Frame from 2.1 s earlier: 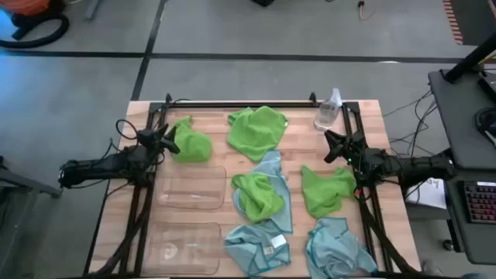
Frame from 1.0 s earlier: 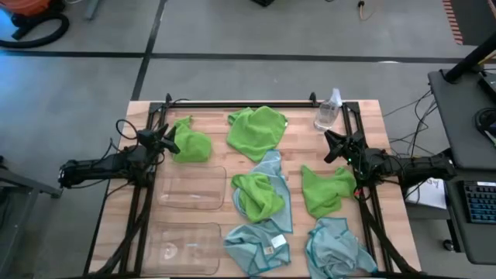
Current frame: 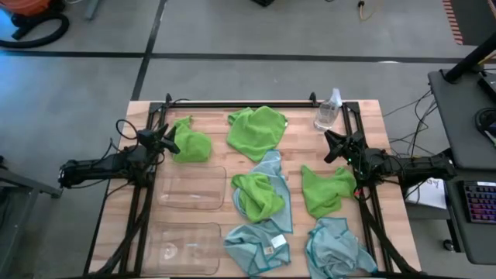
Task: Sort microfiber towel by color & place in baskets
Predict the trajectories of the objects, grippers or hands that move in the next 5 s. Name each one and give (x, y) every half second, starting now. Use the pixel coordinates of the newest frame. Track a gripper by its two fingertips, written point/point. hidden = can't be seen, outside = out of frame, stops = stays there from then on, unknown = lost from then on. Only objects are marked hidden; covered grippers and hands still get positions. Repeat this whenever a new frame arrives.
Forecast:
robot's left gripper: (169, 124)/(175, 126) (169, 124)/(175, 126) (169, 124)/(175, 126) (169, 124)/(175, 126) (168, 124)/(176, 127) (168, 124)/(176, 127) (171, 125)/(178, 128) (185, 133)/(188, 137) (184, 131)/(187, 136) (180, 127)/(184, 131) (180, 127)/(184, 131)

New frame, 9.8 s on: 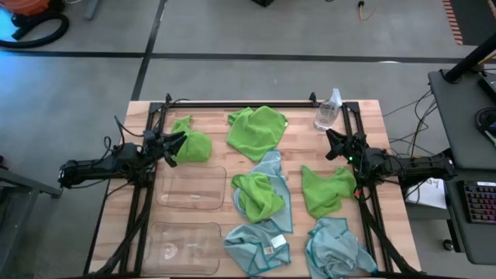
robot's right gripper: (325, 132)/(326, 131) (325, 131)/(327, 130) (325, 131)/(327, 130) (319, 137)/(321, 136) (320, 136)/(322, 135) (307, 145)/(308, 144) (318, 161)/(319, 159) (319, 184)/(320, 182) (320, 195)/(322, 192) (320, 197)/(323, 190) (324, 194)/(325, 189)

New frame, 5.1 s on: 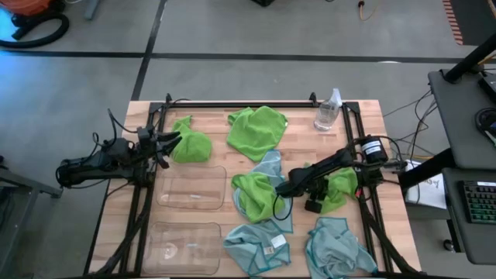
green microfiber towel: (329, 188) (323, 183) (287, 160) (271, 157) (268, 148) (260, 138) (257, 134) (256, 131) (257, 129) (249, 136) (250, 136)
robot's left gripper: (181, 134)/(182, 137) (181, 135)/(183, 139) (182, 136)/(183, 140) (190, 138)/(190, 142) (206, 139)/(207, 143) (226, 137)/(227, 141) (243, 136)/(245, 141) (247, 136)/(249, 141) (248, 137)/(249, 143) (247, 133)/(248, 138) (247, 134)/(248, 136)
robot's right gripper: (324, 193)/(325, 191) (314, 188)/(314, 188) (292, 161)/(292, 161) (272, 153)/(272, 153) (269, 141)/(269, 141) (260, 131)/(260, 131) (260, 126)/(260, 126) (260, 124)/(260, 124) (260, 120)/(260, 120) (252, 127)/(252, 127) (252, 128)/(252, 127)

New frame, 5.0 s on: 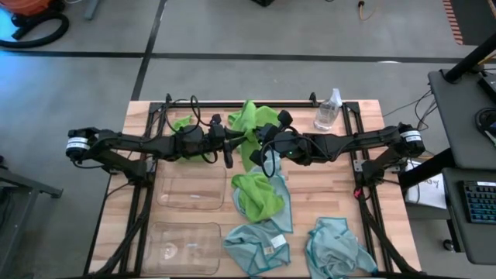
green microfiber towel: (250, 136) (249, 137) (248, 144) (245, 145) (236, 146) (221, 153) (206, 164) (197, 172) (195, 185) (196, 186) (198, 188)
robot's left gripper: (247, 134)/(248, 136) (247, 135)/(247, 135) (247, 136)/(247, 136) (244, 136)/(244, 136) (226, 132)/(226, 132) (208, 137)/(208, 137) (191, 147)/(191, 147) (191, 159)/(191, 159) (189, 175)/(189, 175) (193, 177)/(194, 179) (194, 177)/(196, 182)
robot's right gripper: (252, 128)/(252, 127) (252, 127)/(252, 127) (252, 133)/(255, 127) (258, 134)/(263, 125) (264, 133)/(267, 127) (265, 134)/(268, 128) (269, 136)/(273, 130) (272, 136)/(276, 132) stops

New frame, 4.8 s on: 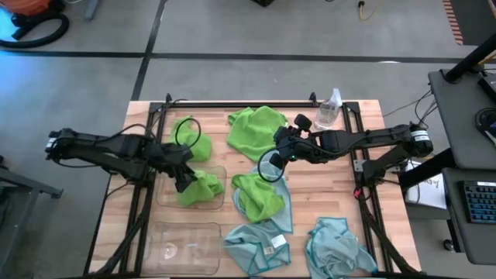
robot's left gripper: (195, 175)/(197, 179) (186, 187)/(188, 192) (190, 164)/(194, 171) (197, 150)/(201, 157) (196, 150)/(200, 157) (197, 149)/(200, 157) (204, 149)/(207, 157) (211, 155)/(214, 163) (211, 156)/(213, 164) stops
robot's right gripper: (274, 137)/(277, 133) (276, 138)/(278, 133) (277, 138)/(280, 134) (278, 142)/(280, 138) (284, 144)/(287, 140) (288, 174)/(290, 171) (315, 216)/(317, 213) (333, 242)/(336, 238) (331, 254)/(337, 247) (329, 254)/(335, 247) (333, 252)/(333, 251)

